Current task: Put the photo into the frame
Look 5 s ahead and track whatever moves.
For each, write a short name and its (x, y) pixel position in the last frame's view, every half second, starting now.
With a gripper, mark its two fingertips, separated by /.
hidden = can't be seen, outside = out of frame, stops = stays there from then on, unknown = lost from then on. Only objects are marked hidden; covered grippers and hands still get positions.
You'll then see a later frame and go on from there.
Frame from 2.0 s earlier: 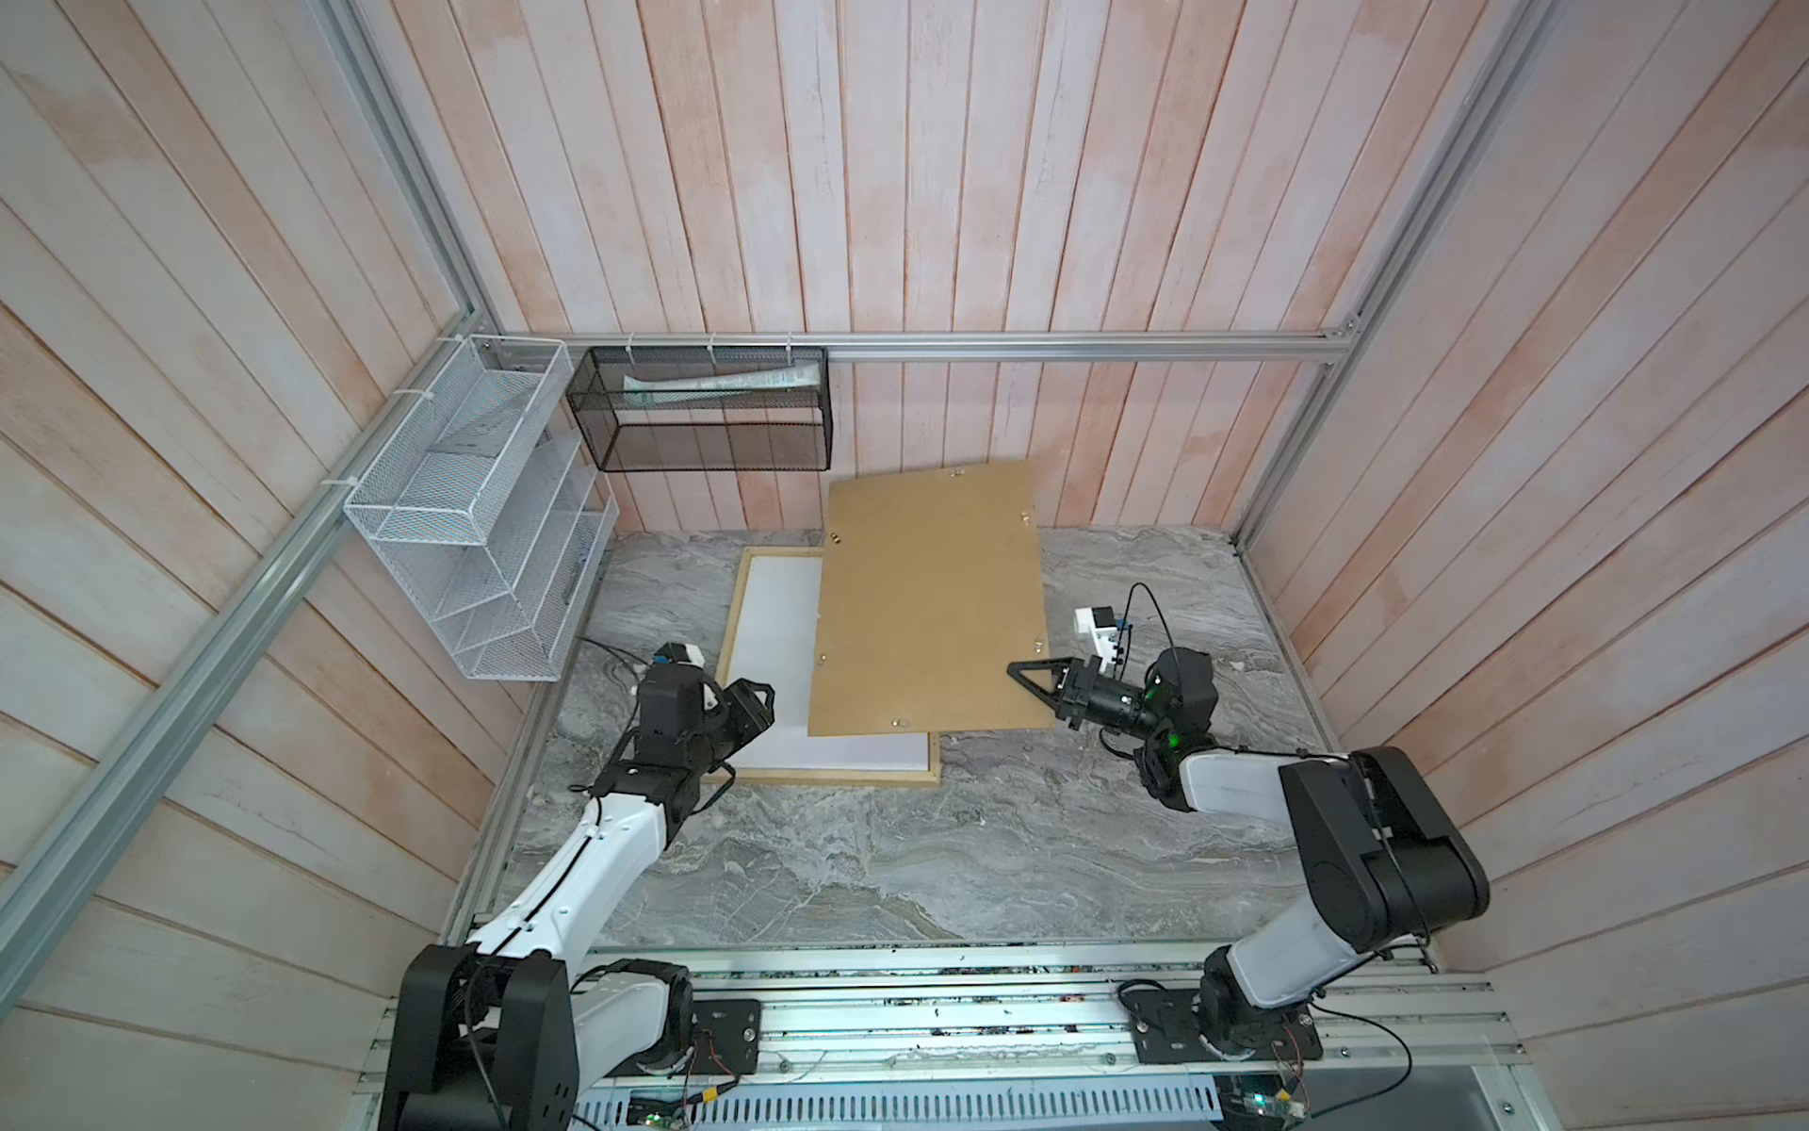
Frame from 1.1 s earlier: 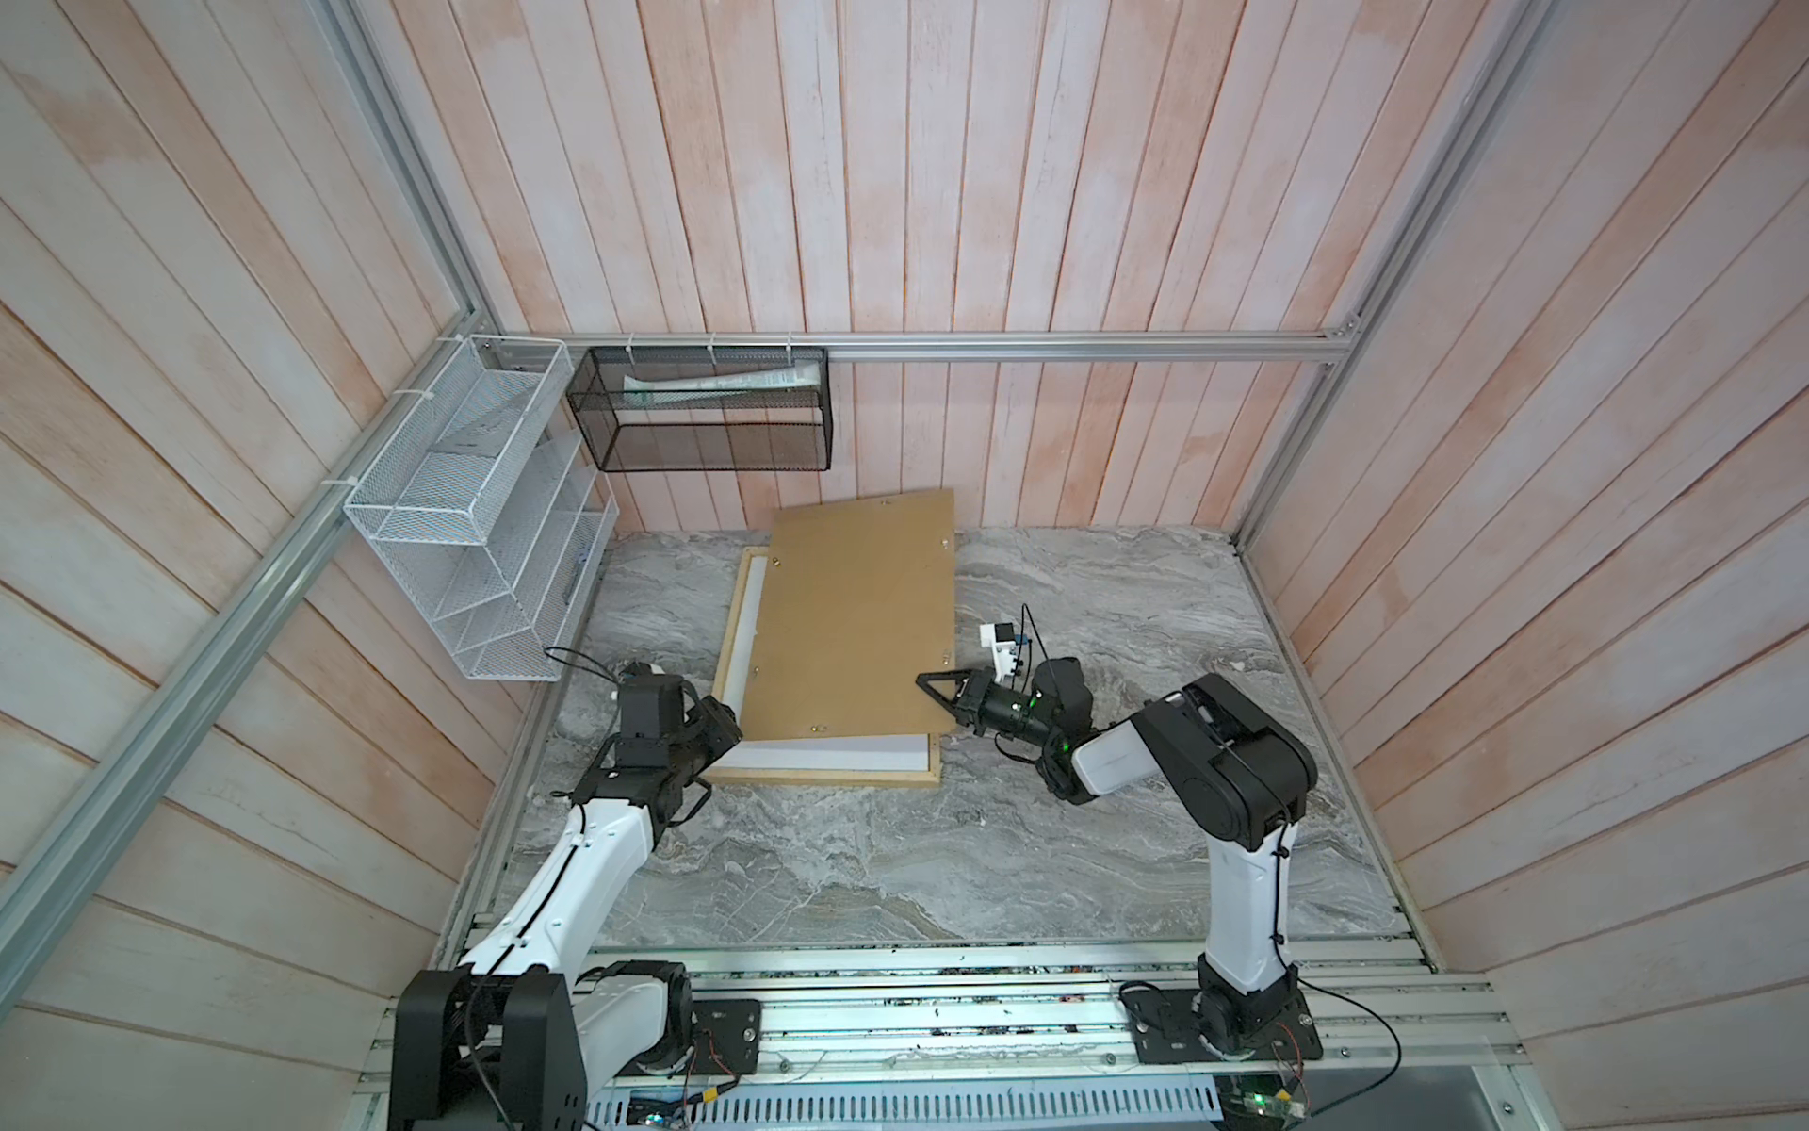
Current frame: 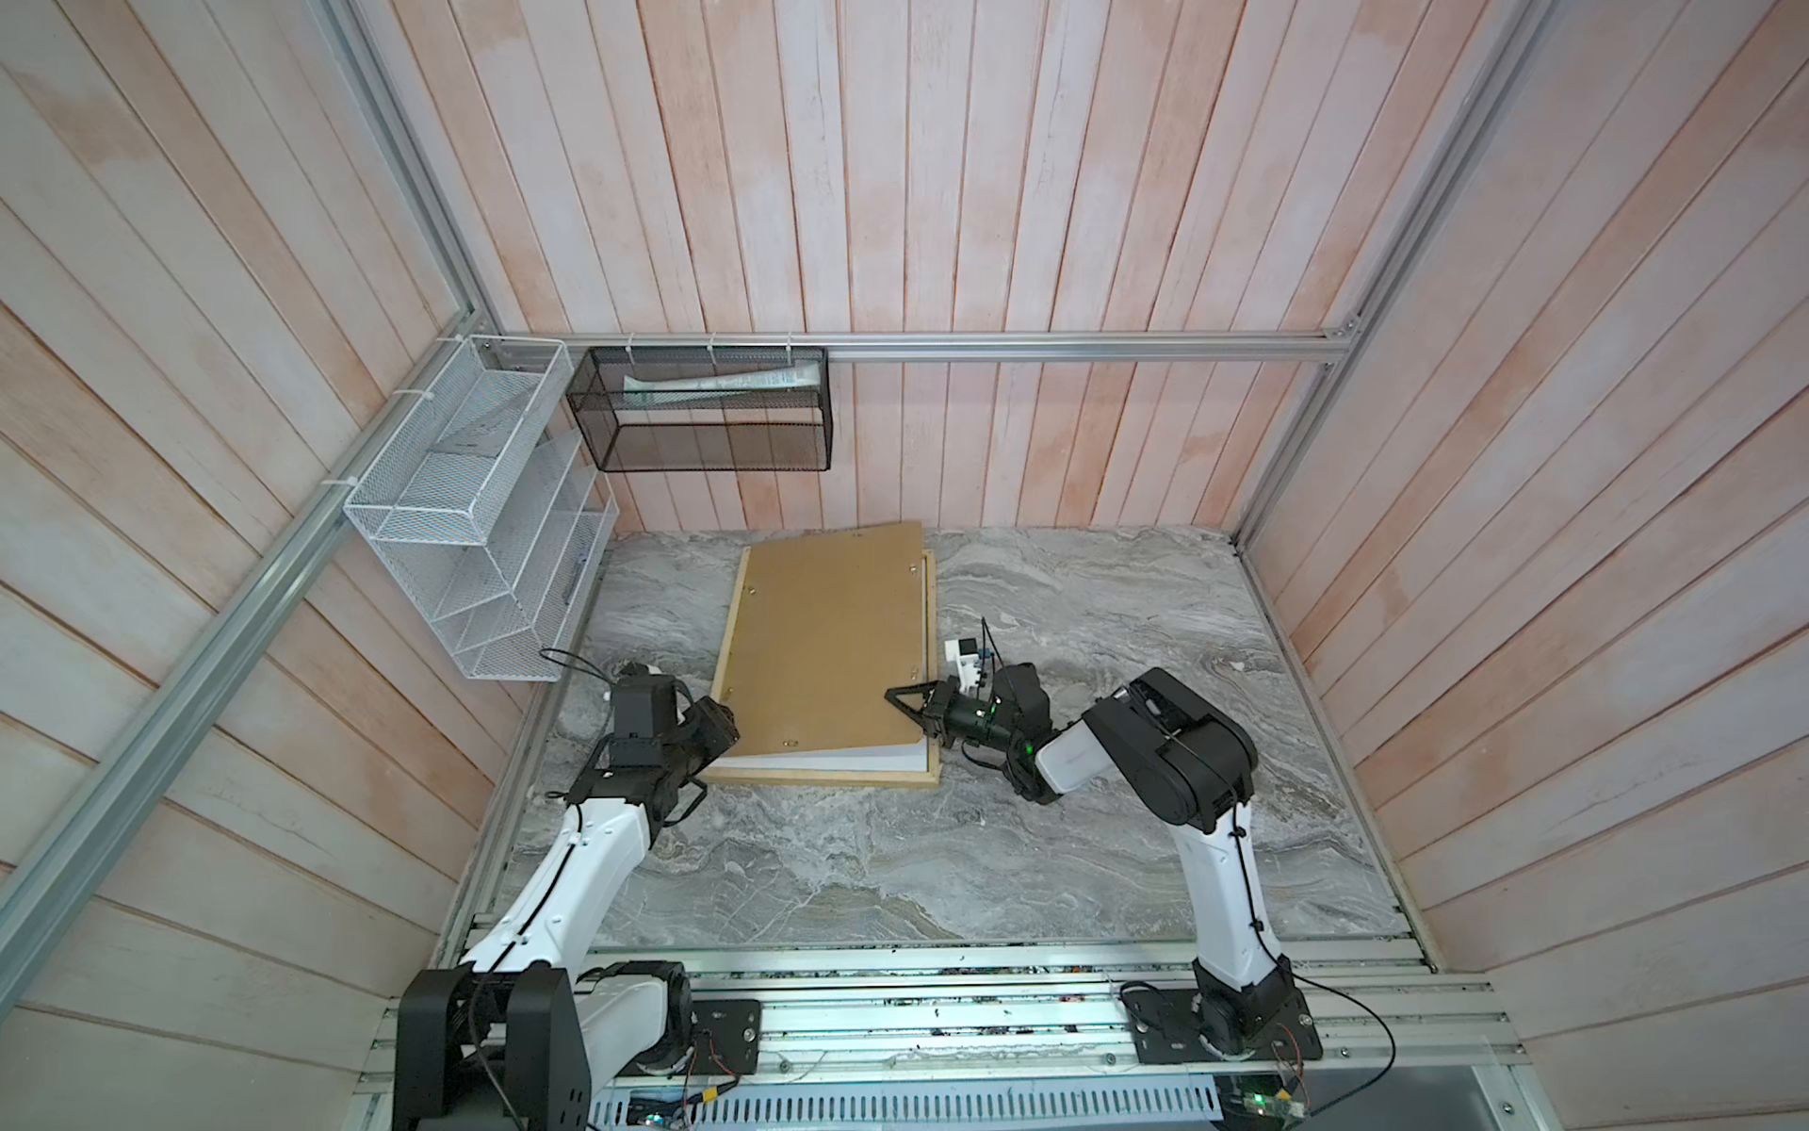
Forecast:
robot's right gripper: (886, 695)/(886, 695) (885, 702)/(886, 702) (885, 708)/(886, 709) (886, 711)/(886, 712) (881, 711)/(883, 714) (879, 707)/(888, 716) (888, 704)/(904, 712) (898, 713)/(918, 719) (881, 707)/(903, 710) (894, 710)/(919, 711) (912, 697)/(931, 698)

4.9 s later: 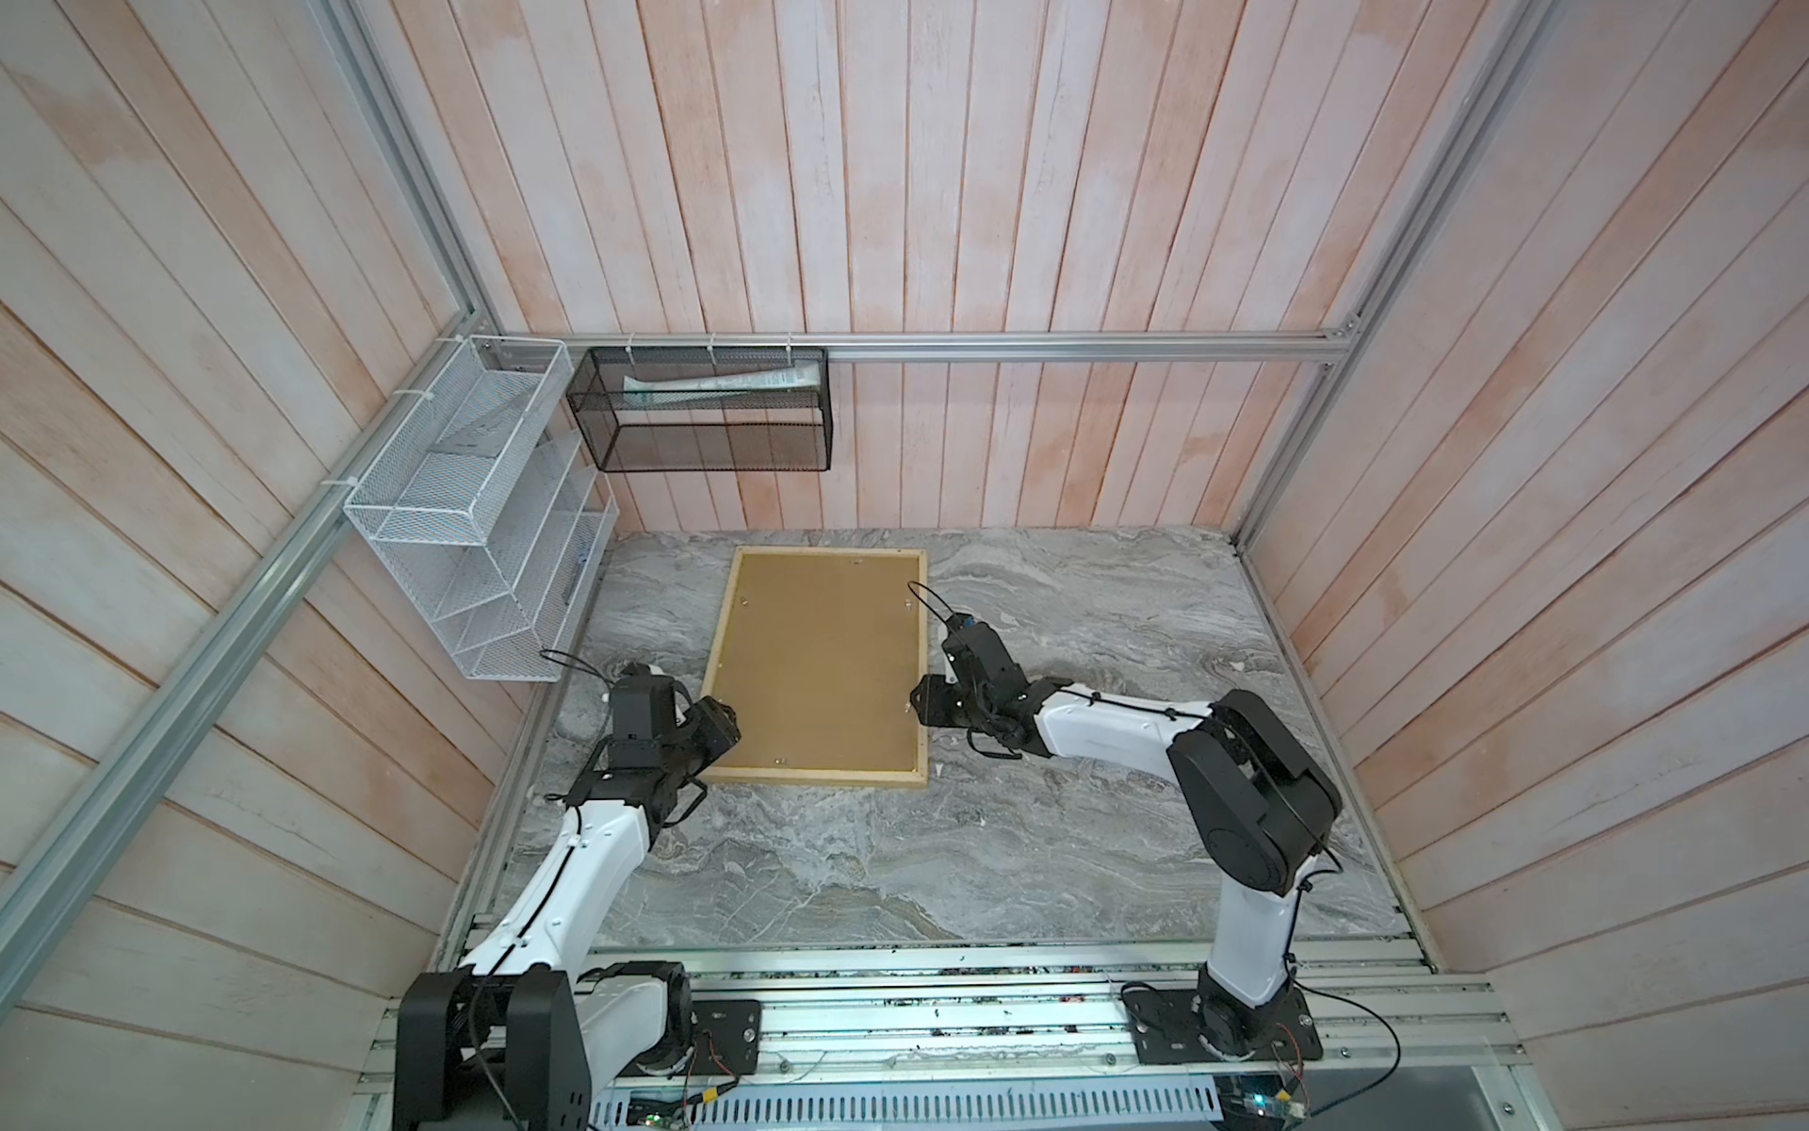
brown backing board: (820, 662) (820, 662) (820, 662) (820, 662) (855, 679) (897, 696) (916, 698) (930, 710) (933, 715) stops
wooden picture frame: (820, 664) (820, 664) (820, 664) (820, 664) (855, 681) (897, 696) (916, 698) (930, 713) (933, 718) stops
robot's left gripper: (703, 736)/(732, 713) (703, 736)/(732, 714) (704, 737)/(733, 714) (707, 739)/(735, 716) (708, 744)/(736, 721) (743, 756)/(770, 739) (772, 727)/(799, 714) (807, 723)/(828, 715) (820, 720)/(828, 718) stops
robot's right gripper: (911, 696)/(932, 698) (914, 714)/(933, 714) (913, 712)/(928, 712) (915, 712)/(926, 712) (971, 712)/(979, 712) (1014, 720)/(1021, 719) (1031, 730)/(1038, 729) (1048, 753)/(1055, 753) (1051, 763)/(1068, 763) (1023, 702)/(1042, 702) (921, 669)/(935, 671)

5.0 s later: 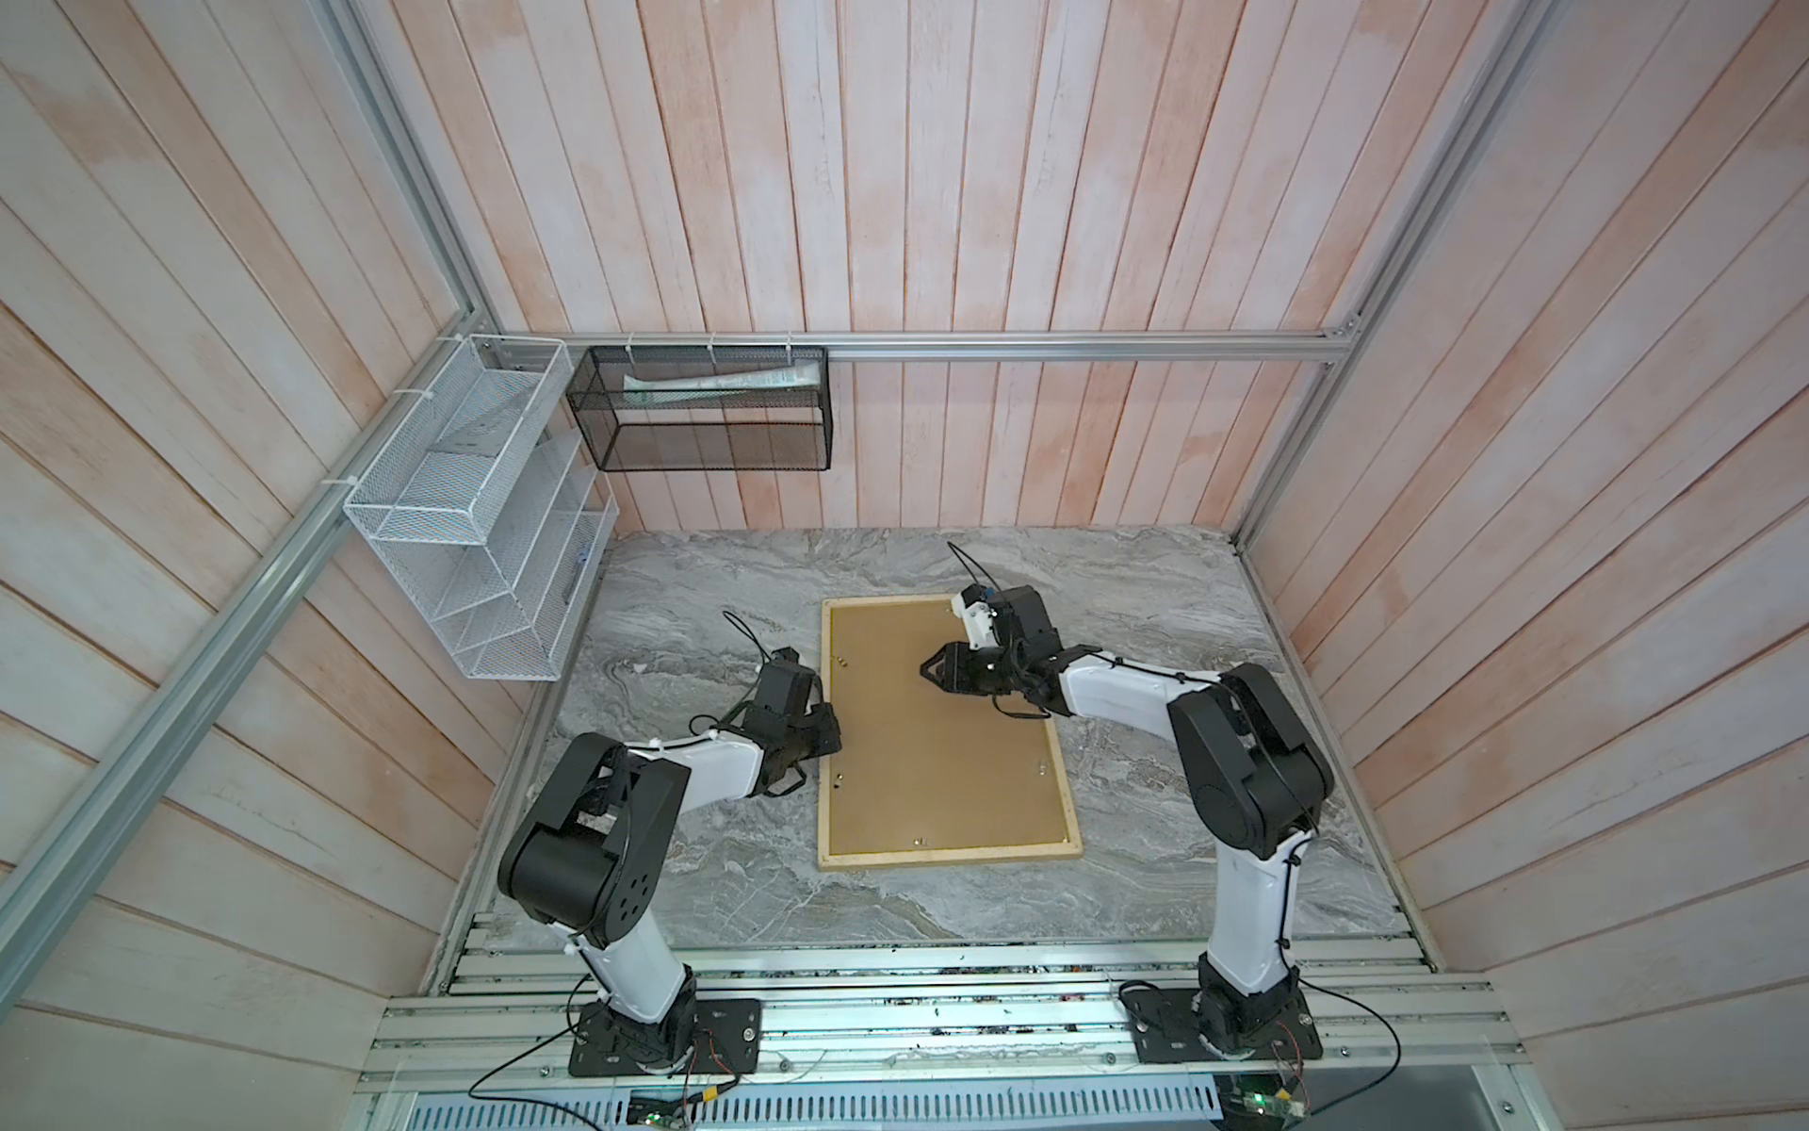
robot's left gripper: (824, 729)/(832, 728) (825, 731)/(833, 729) (825, 731)/(833, 729) (825, 732)/(833, 730) (825, 732)/(833, 730) (826, 733)/(834, 731) (828, 733)/(836, 732) (826, 735)/(834, 733) (818, 709)/(825, 706) (804, 690)/(824, 683) (785, 771)/(808, 763)
robot's right gripper: (921, 669)/(935, 671) (849, 660)/(860, 663) (837, 663)/(848, 665) (829, 662)/(840, 666) (828, 658)/(838, 667) (829, 656)/(837, 668) (827, 656)/(834, 669) (854, 679)/(864, 688) (933, 671)/(943, 678) (929, 697)/(940, 702) (854, 731)/(865, 736)

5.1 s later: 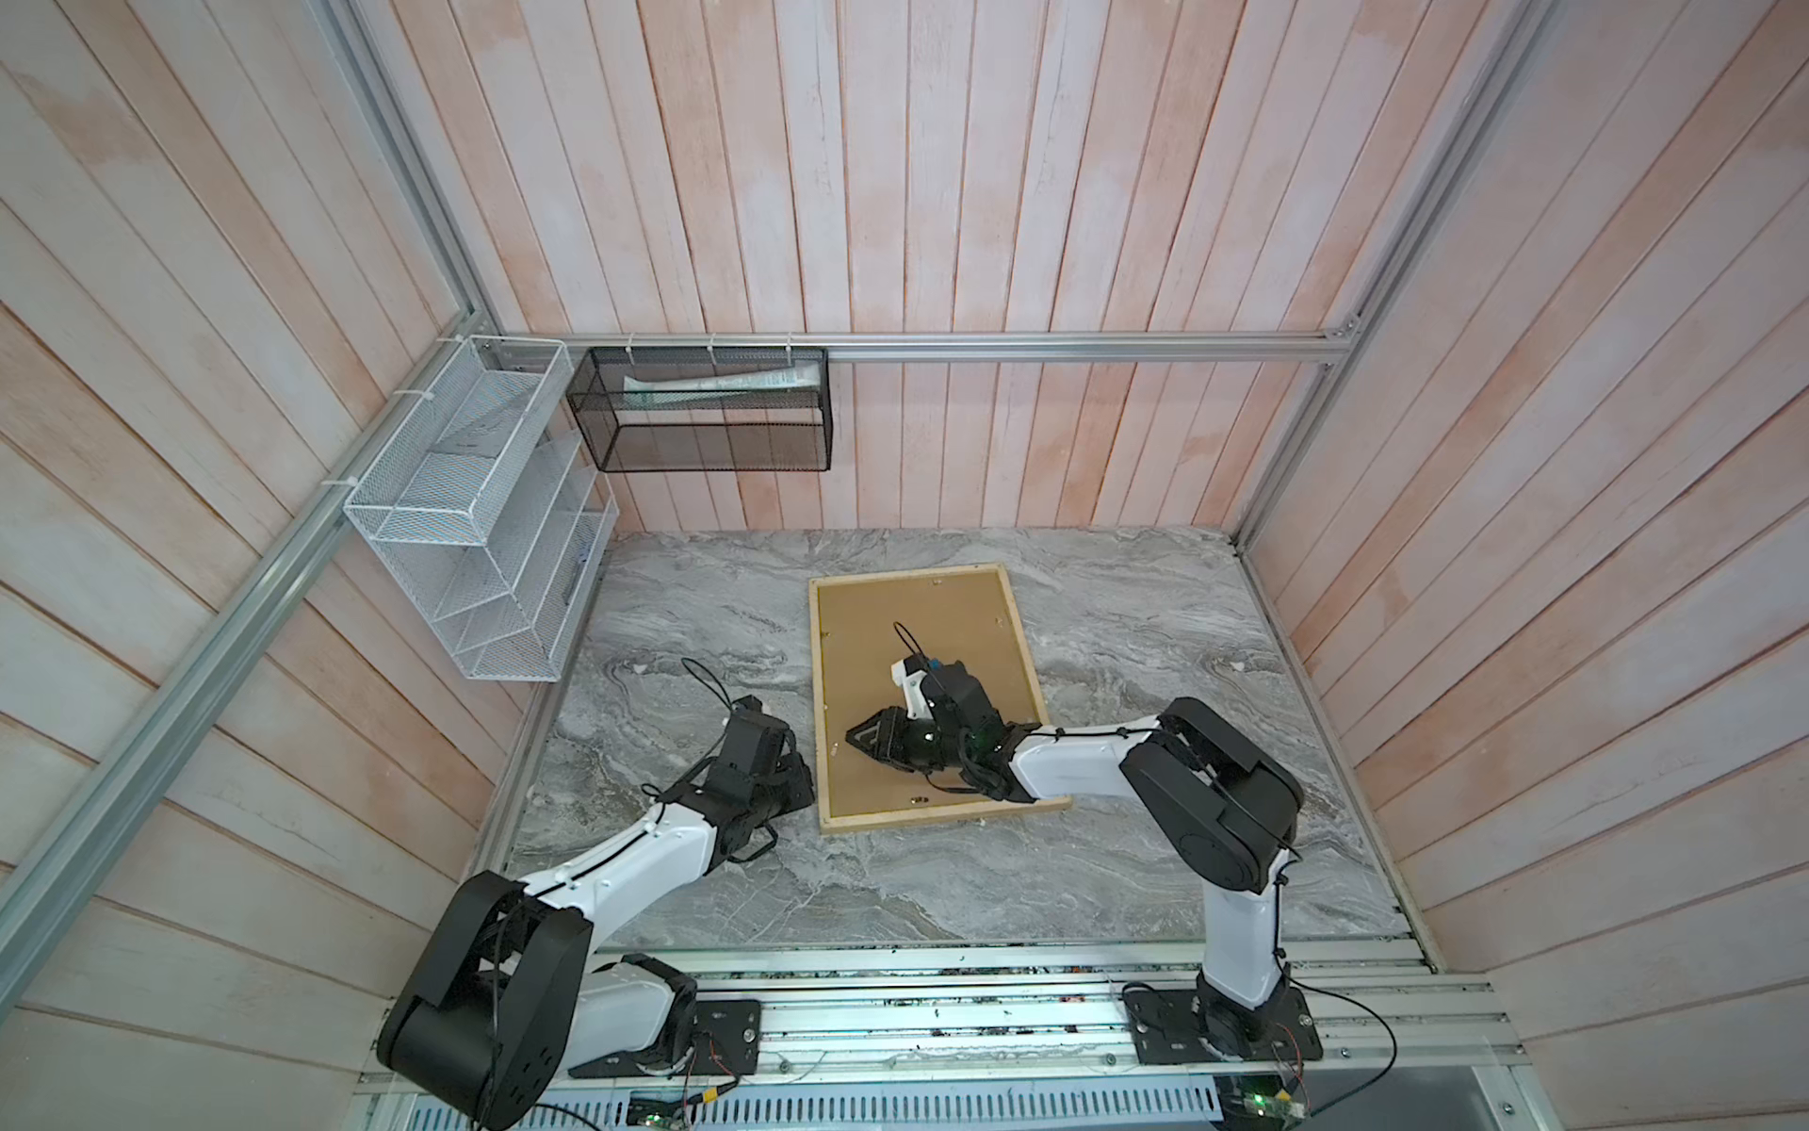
robot's left gripper: (786, 780)/(808, 773) (802, 790)/(822, 783) (816, 787)/(828, 783) (820, 780)/(828, 778) stops

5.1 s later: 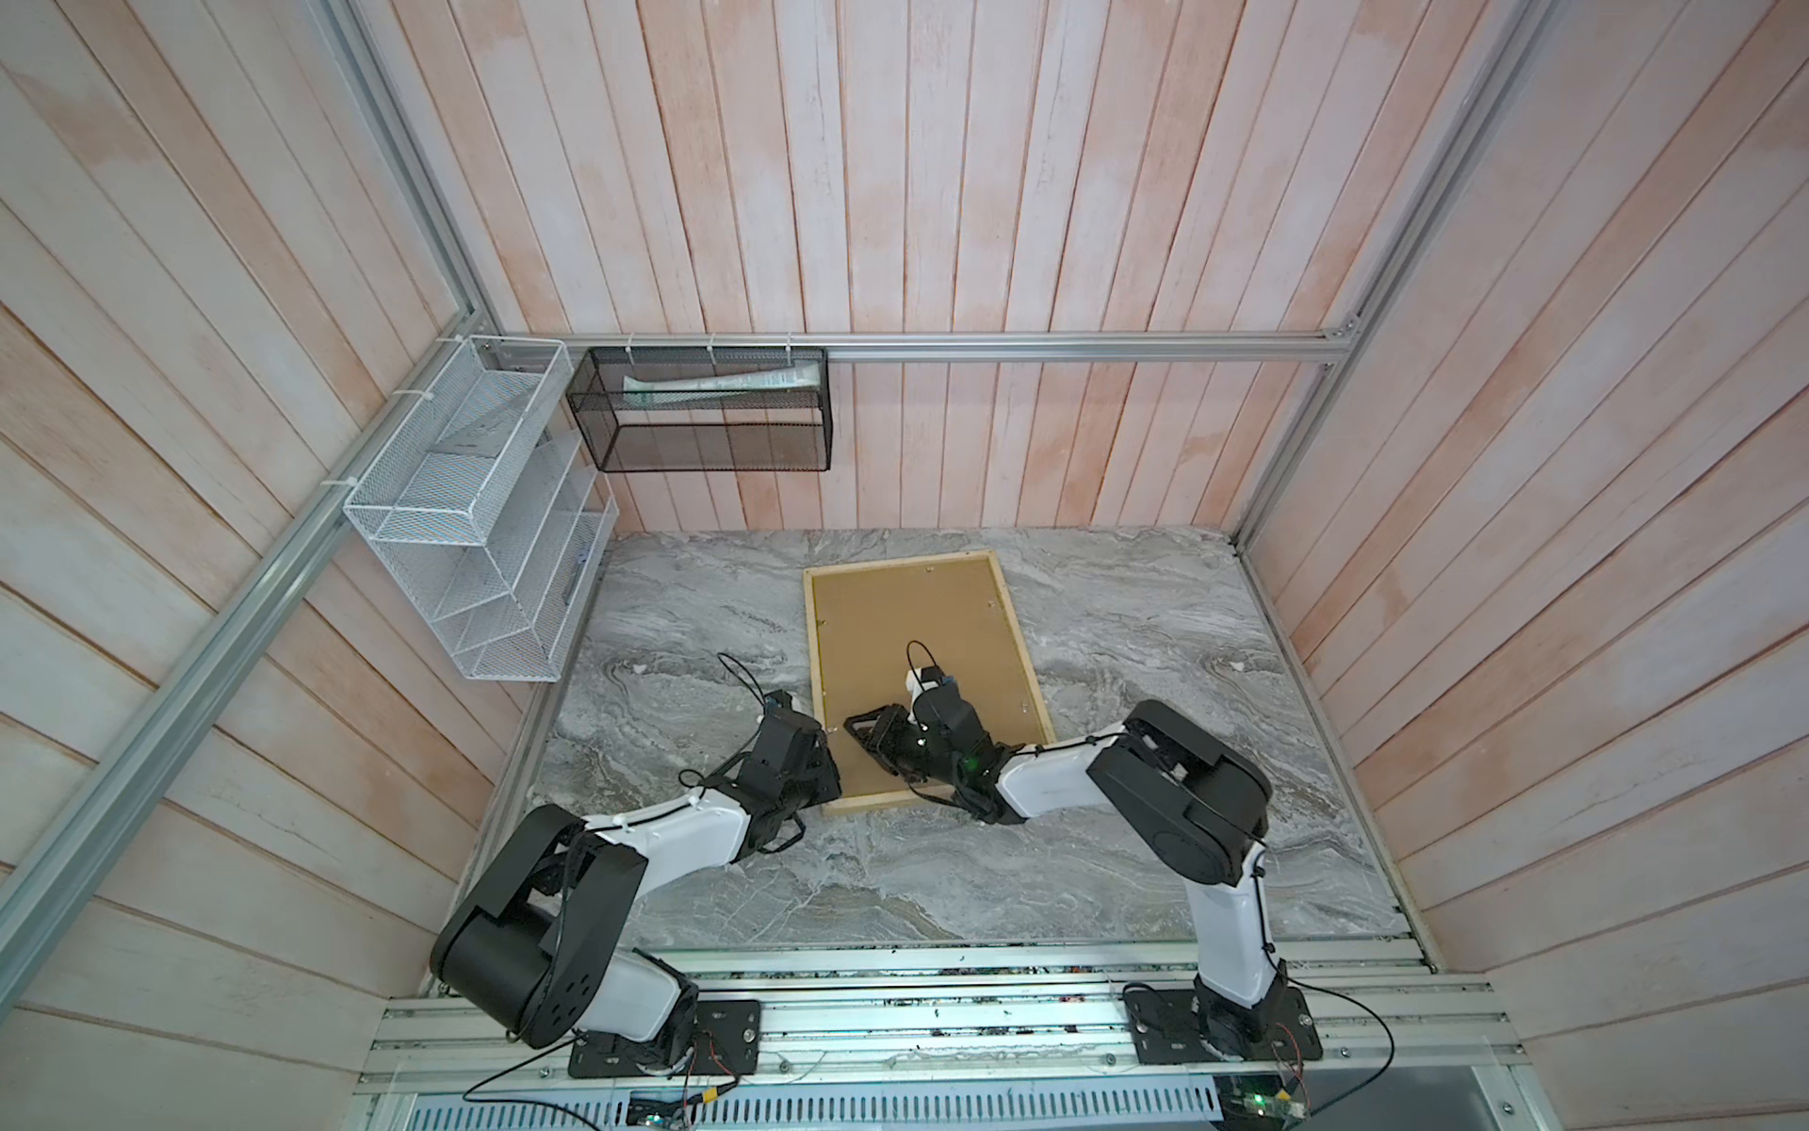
brown backing board: (922, 676) (922, 676) (922, 676) (923, 676) (935, 680) (947, 684) (947, 684) (953, 673) (958, 662) (967, 660) (976, 660)
wooden picture frame: (922, 679) (922, 679) (922, 679) (923, 679) (935, 683) (947, 687) (947, 687) (953, 676) (958, 664) (967, 663) (976, 662)
robot's left gripper: (822, 770)/(829, 768) (810, 775)/(831, 770) (804, 773)/(830, 763) (829, 819)/(855, 807) (850, 796)/(876, 785) (852, 803)/(881, 791) (874, 791)/(903, 780) (891, 785)/(921, 775) (888, 762)/(917, 753) (886, 755)/(913, 747) (880, 739)/(907, 731)
robot's right gripper: (847, 721)/(856, 730) (977, 637)/(1002, 641) (1007, 675)/(1036, 674) (1022, 670)/(1036, 671) (1043, 687)/(1050, 690) (1045, 758)/(1047, 761) (1049, 734)/(1060, 744) (1078, 708)/(1092, 719) (1004, 720)/(1017, 725) (976, 749)/(987, 750) (958, 771)/(967, 771)

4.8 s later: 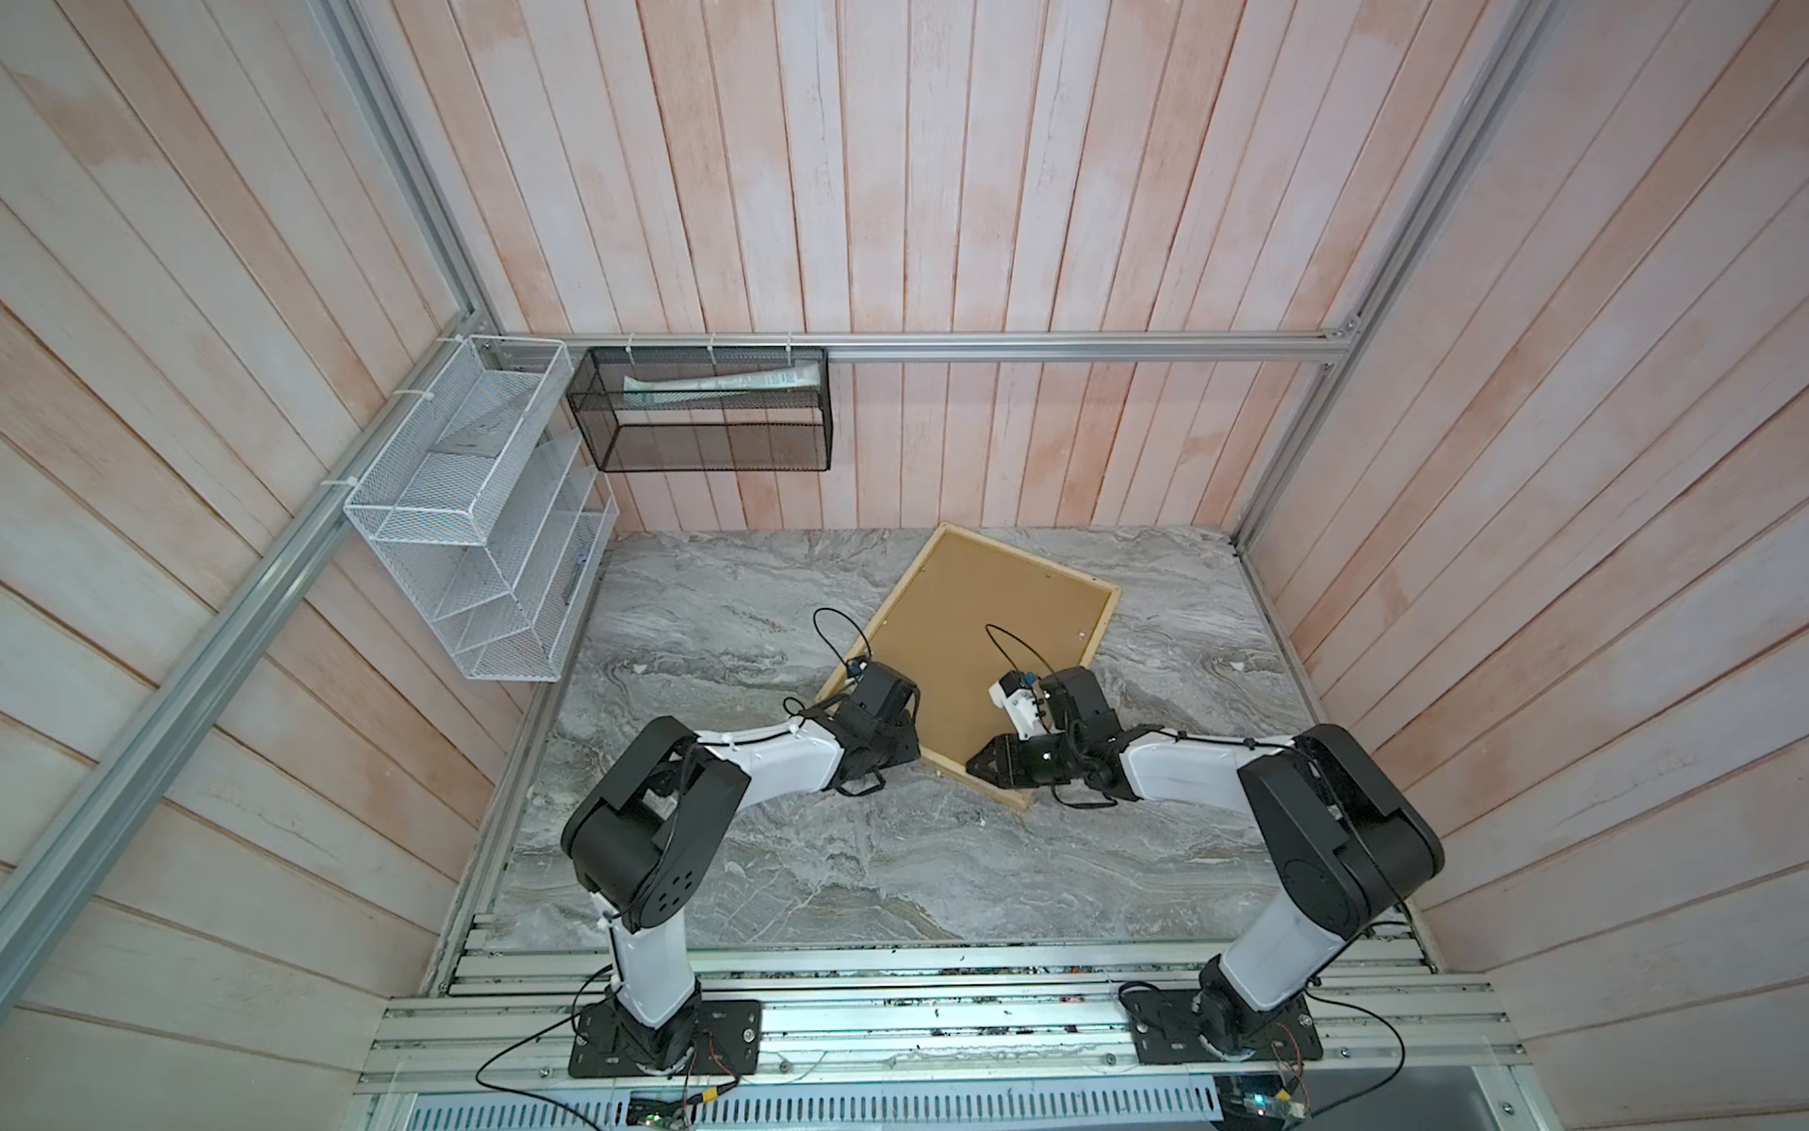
brown backing board: (972, 659) (982, 661) (986, 662) (986, 662) (984, 668) (1018, 702) (1026, 712) stops
wooden picture frame: (972, 662) (982, 664) (986, 664) (986, 664) (984, 671) (1018, 705) (1026, 714) stops
robot's right gripper: (968, 768)/(978, 768) (915, 802)/(922, 801) (933, 747)/(942, 745) (972, 781)/(983, 780) (971, 795)/(982, 793) (917, 814)/(926, 811) (943, 736)/(954, 734) (945, 730)/(958, 731) (919, 711)/(928, 713) (896, 704)/(904, 706) (892, 693)/(901, 697)

